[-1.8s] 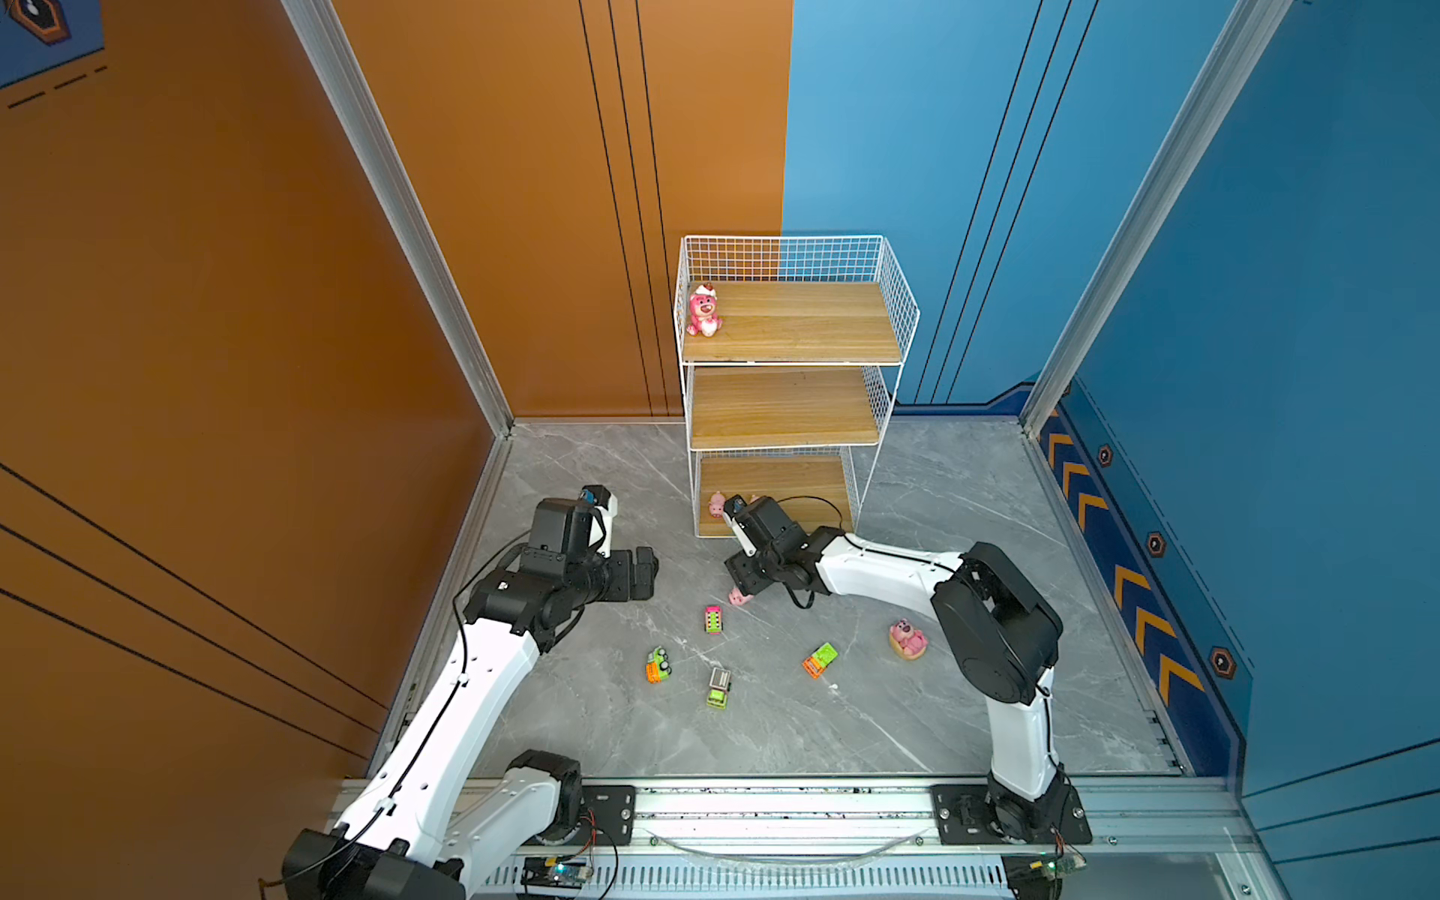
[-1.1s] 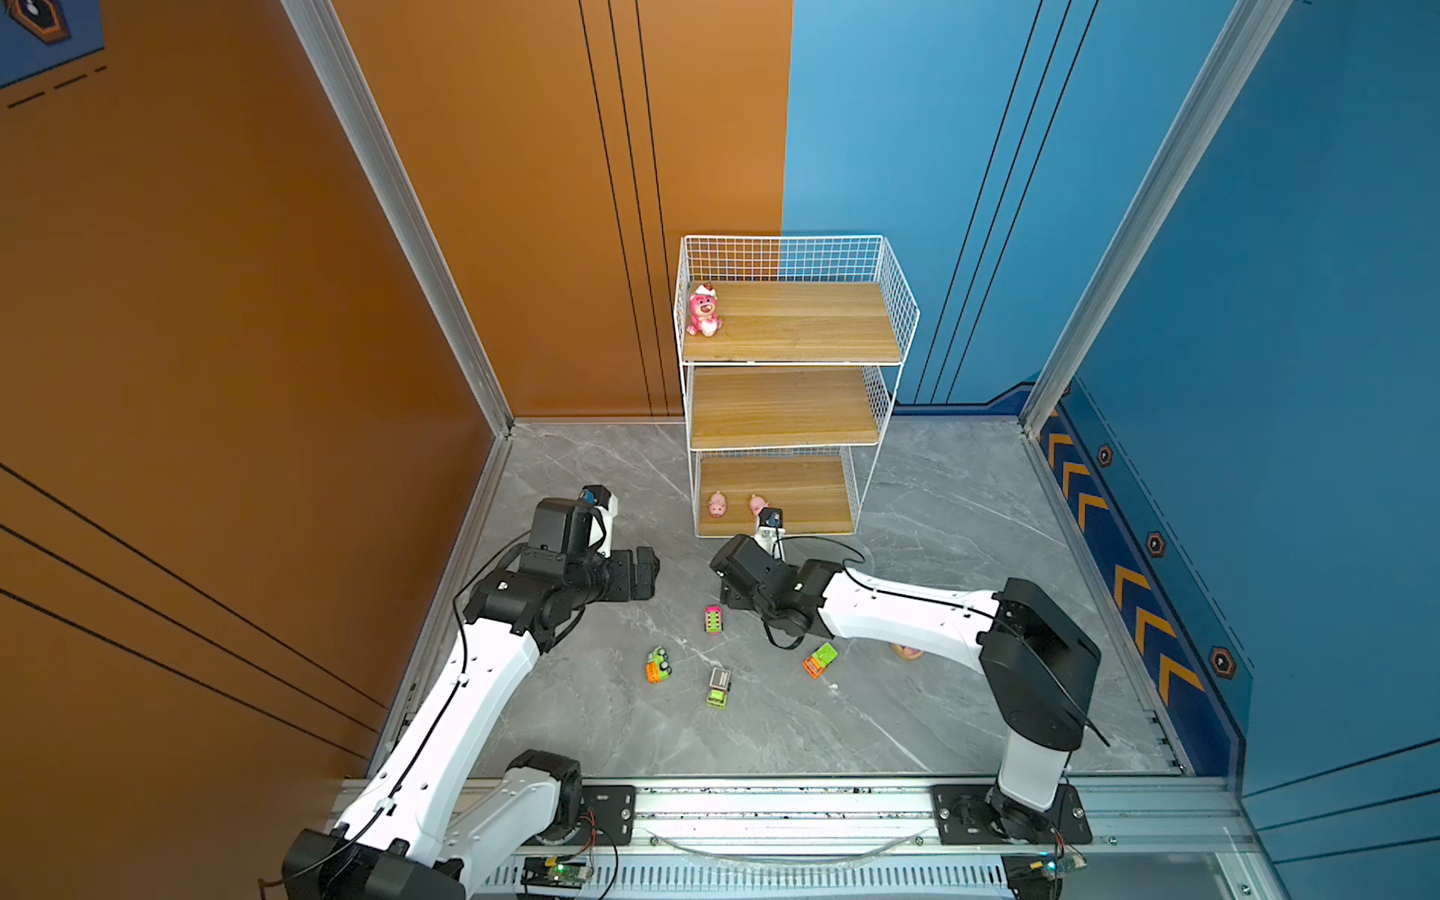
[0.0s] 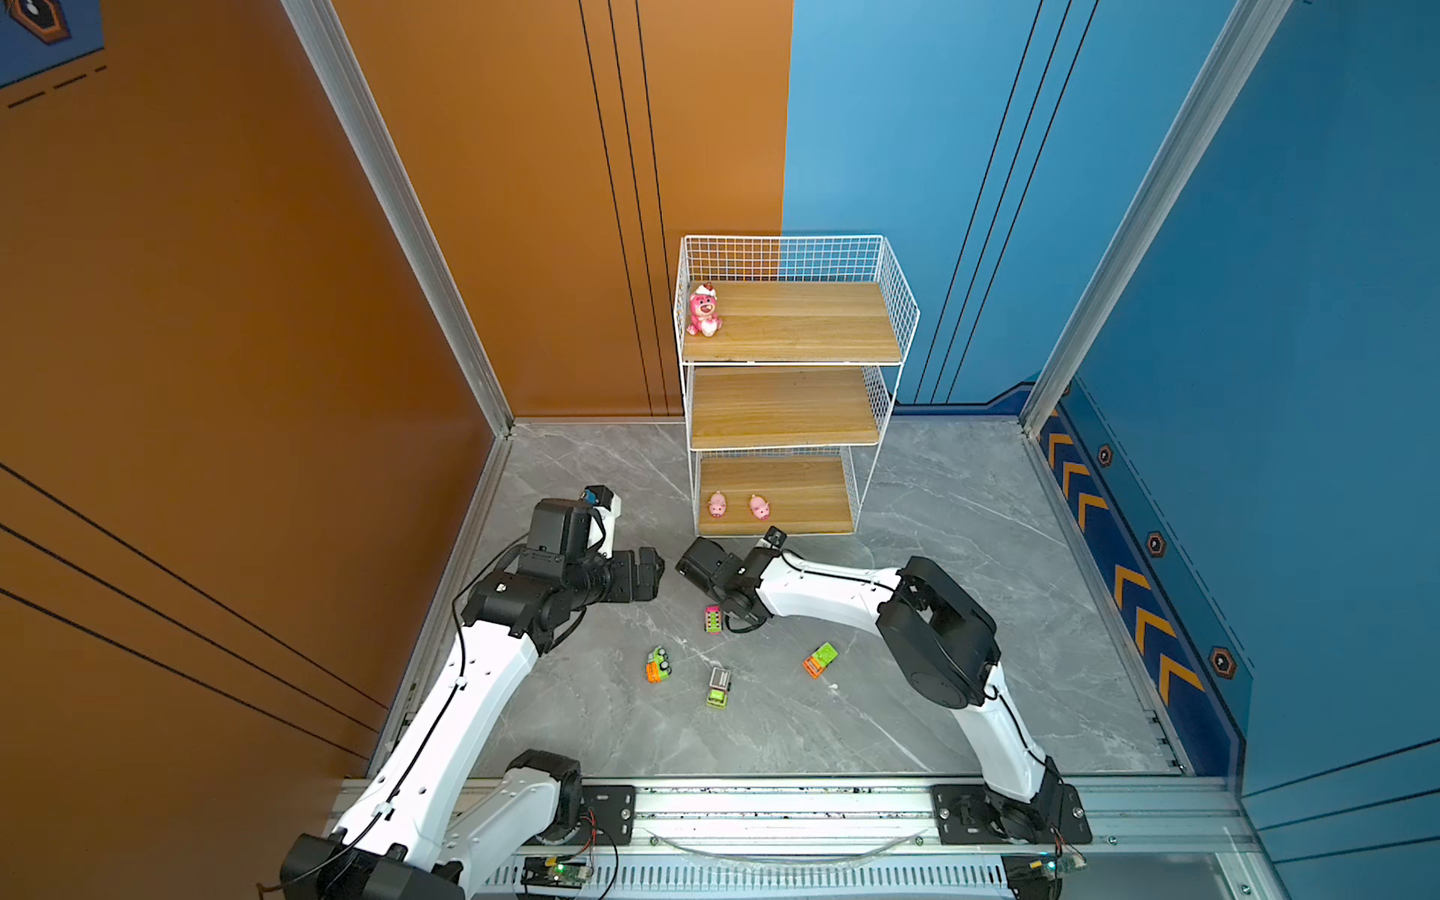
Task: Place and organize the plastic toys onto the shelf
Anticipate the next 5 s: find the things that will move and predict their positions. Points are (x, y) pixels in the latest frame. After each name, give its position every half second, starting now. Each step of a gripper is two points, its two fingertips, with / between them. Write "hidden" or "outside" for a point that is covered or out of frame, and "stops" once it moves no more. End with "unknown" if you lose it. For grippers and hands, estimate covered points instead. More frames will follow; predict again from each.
robot's right gripper: (730, 582)/(753, 597) (764, 593)/(786, 594) (760, 599)/(785, 588) (747, 577)/(788, 567) (755, 581)/(793, 584) (768, 589)/(794, 591) (770, 594)/(787, 595) (787, 565)/(800, 565) (801, 525)/(813, 524) (801, 514)/(814, 513) (793, 504)/(811, 504)

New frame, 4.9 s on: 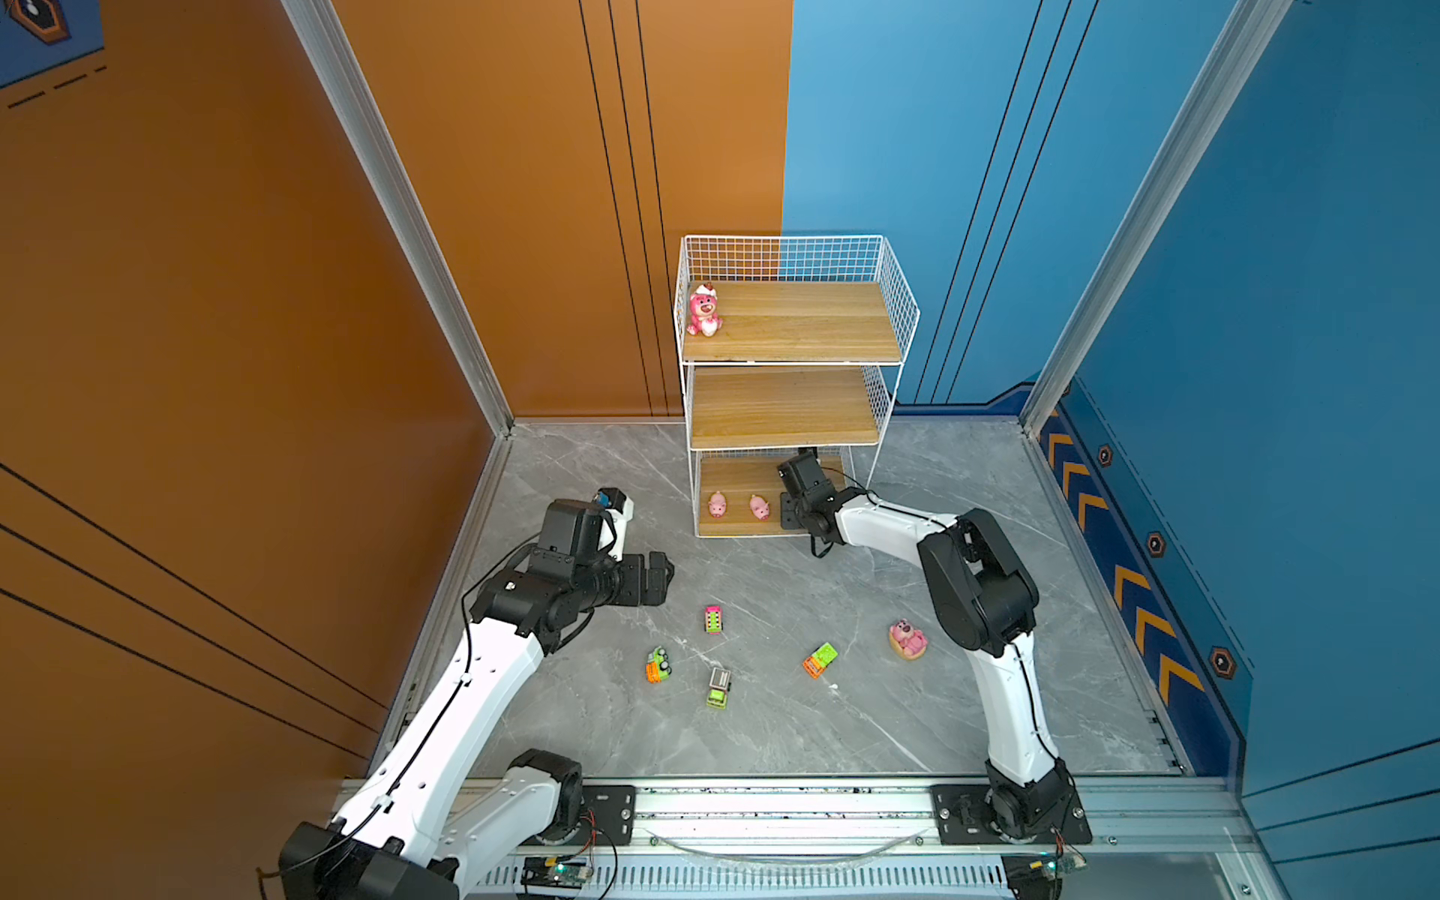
robot's left gripper: (618, 567)/(673, 570) (616, 567)/(672, 569) (615, 567)/(671, 569) (618, 573)/(675, 576) (627, 592)/(684, 598) (629, 597)/(686, 598) (630, 590)/(687, 592) (596, 577)/(652, 563) stops
robot's right gripper: (795, 504)/(810, 504) (782, 508)/(813, 506) (773, 533)/(810, 526) (766, 591)/(804, 576) (752, 619)/(789, 602) (747, 651)/(784, 632) (708, 663)/(749, 652) (705, 676)/(745, 670) (706, 657)/(743, 661) (707, 664)/(740, 671) (704, 673)/(732, 679)

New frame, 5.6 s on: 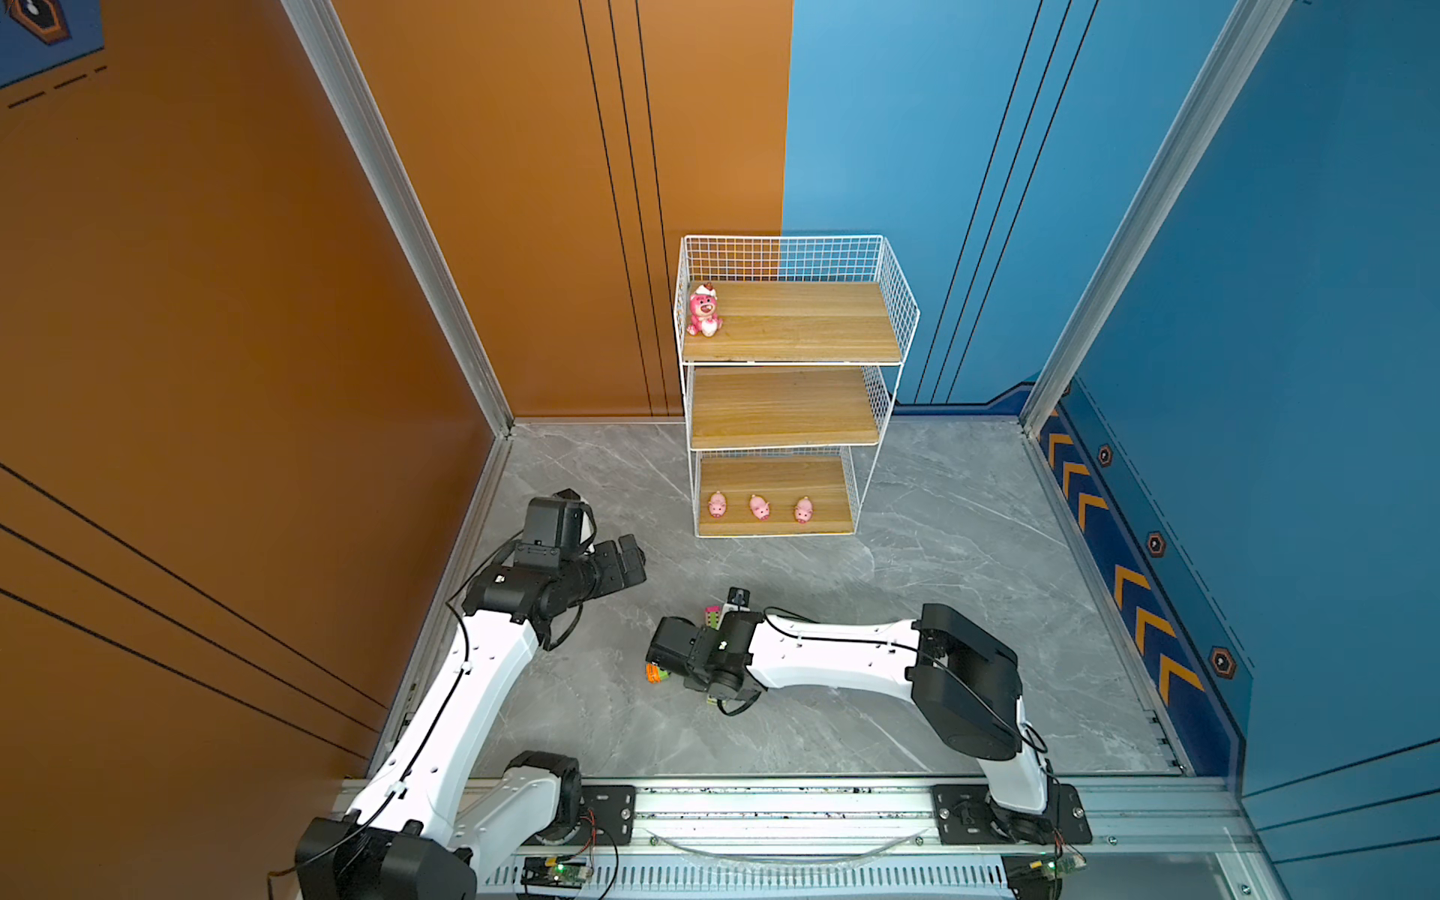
green and grey toy truck: (718, 686) hidden hidden hidden hidden hidden (763, 589) (764, 587) (763, 581) (771, 563) (807, 486)
robot's left gripper: (588, 575)/(643, 555) (587, 576)/(642, 557) (589, 578)/(644, 559) (590, 551)/(644, 532) (589, 536)/(643, 519) (608, 541)/(658, 526) stops
robot's right gripper: (713, 670)/(729, 674) (737, 638)/(753, 639) (760, 590)/(775, 586) (753, 580)/(772, 575) (756, 584)/(790, 573) (743, 591)/(784, 577) (750, 587)/(784, 578) (757, 591)/(784, 584) (758, 582)/(772, 578) (763, 562)/(777, 559) (801, 481)/(817, 479)

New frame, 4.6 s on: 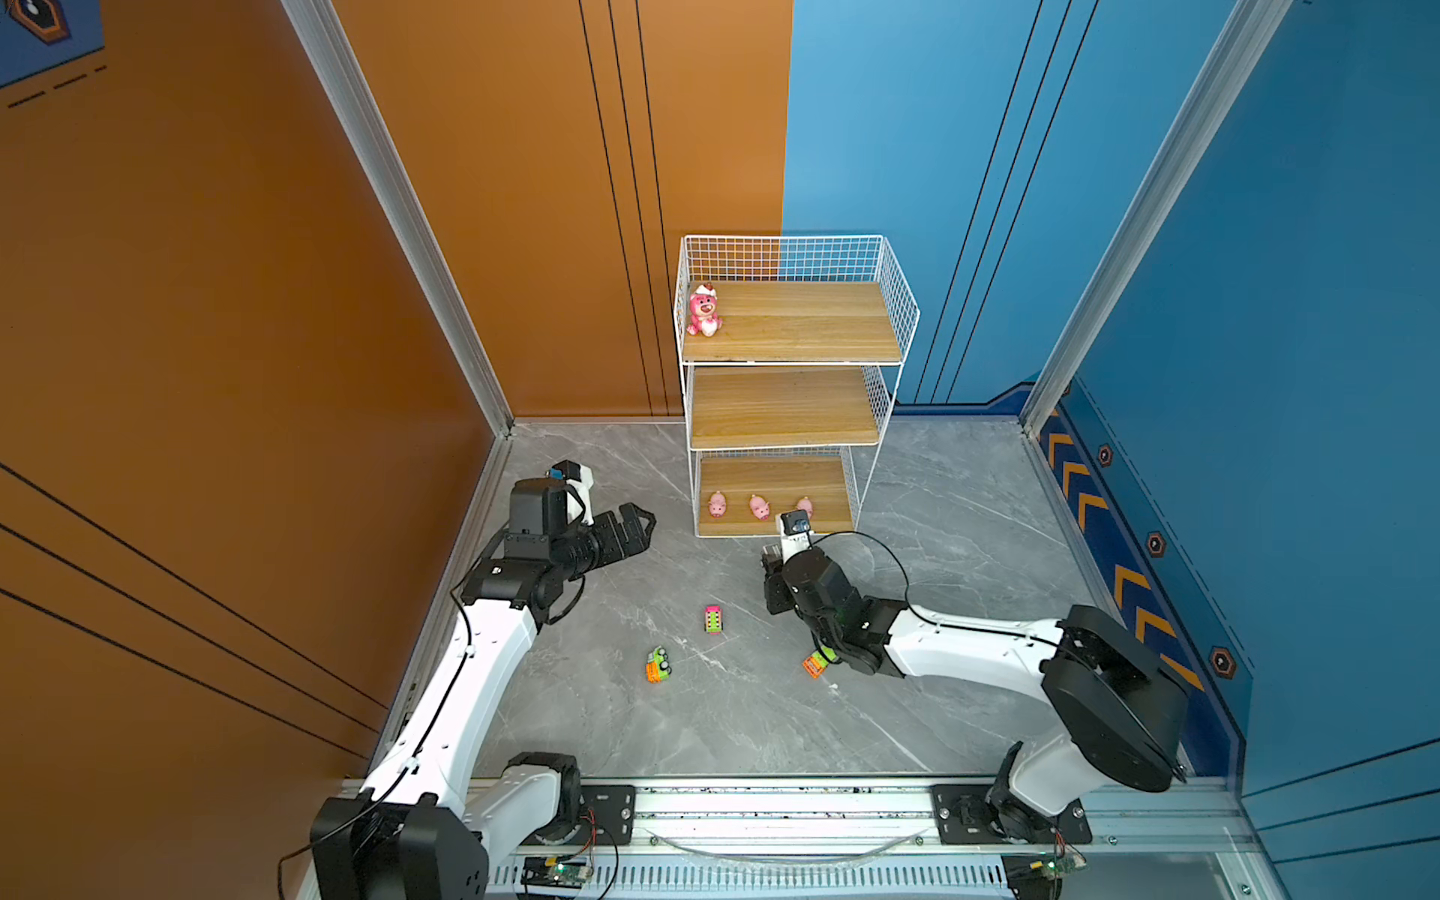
green and grey toy truck: (772, 560) (812, 475) (825, 454) (830, 448) hidden hidden hidden hidden hidden hidden hidden
robot's right gripper: (766, 557)/(780, 553) (807, 474)/(823, 472) (826, 451)/(842, 450) (831, 434)/(847, 433) (827, 426)/(843, 426) (829, 413)/(845, 413) (824, 409)/(841, 410) (826, 406)/(845, 407) (817, 405)/(850, 407) (816, 398)/(859, 401) (837, 418)/(871, 420)

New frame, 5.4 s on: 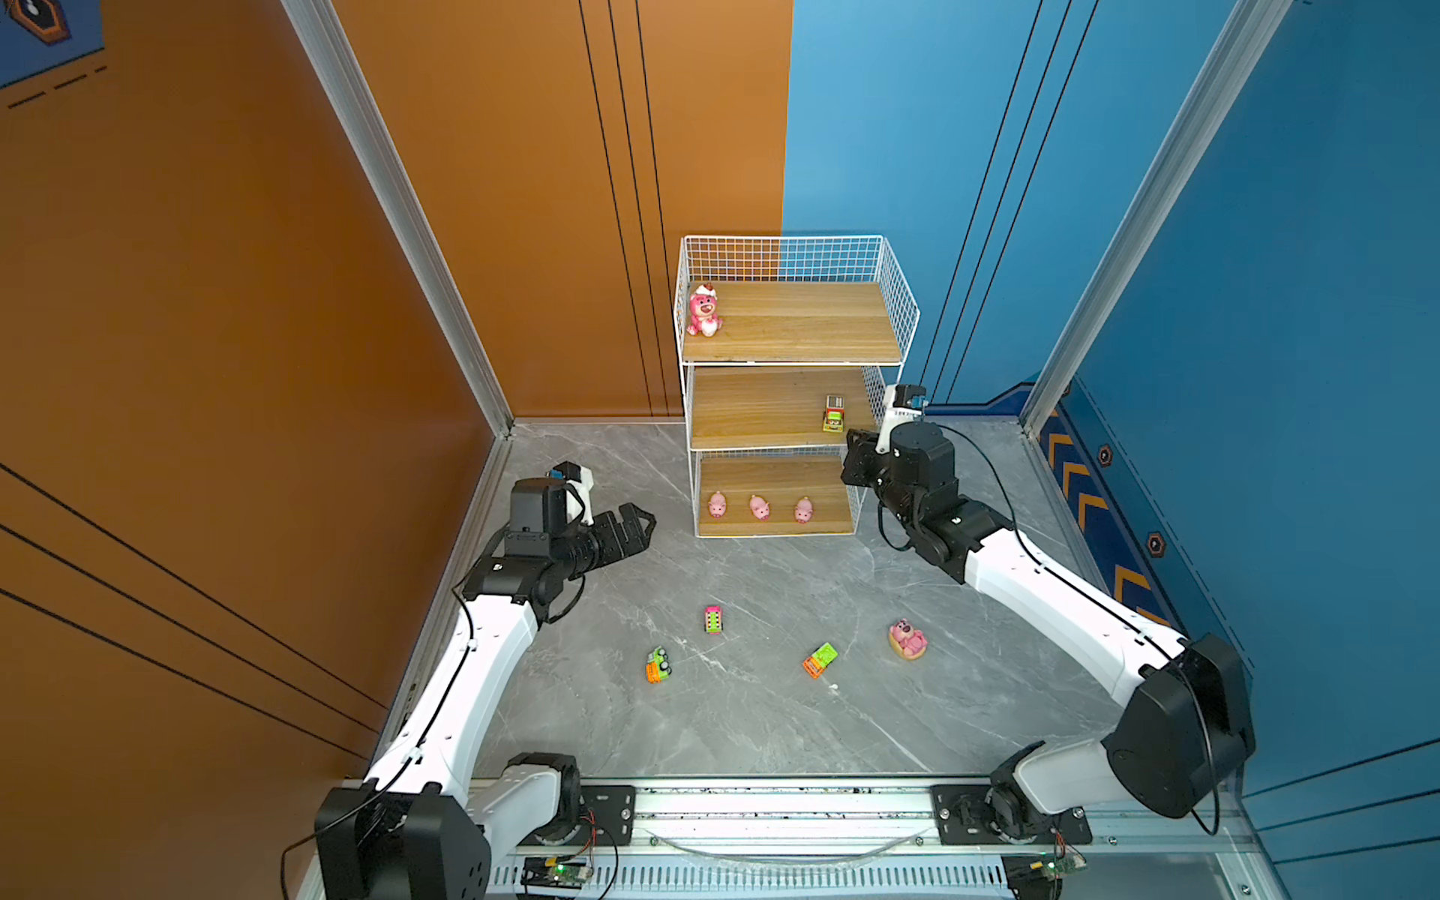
robot's left gripper: (607, 536)/(654, 519) (607, 537)/(654, 518) (607, 537)/(653, 518) (607, 536)/(653, 518) (608, 540)/(654, 521) (649, 554)/(698, 550) (768, 609)/(813, 651) (796, 621)/(838, 662) (793, 637)/(831, 672) (807, 637)/(841, 667) (807, 639)/(829, 660)
robot's right gripper: (849, 433)/(859, 434) (833, 446)/(840, 447) (832, 442)/(838, 444) (825, 433)/(831, 435) (777, 540)/(792, 538) (824, 583)/(859, 583) (890, 561)/(925, 575) (905, 569)/(937, 585) stops

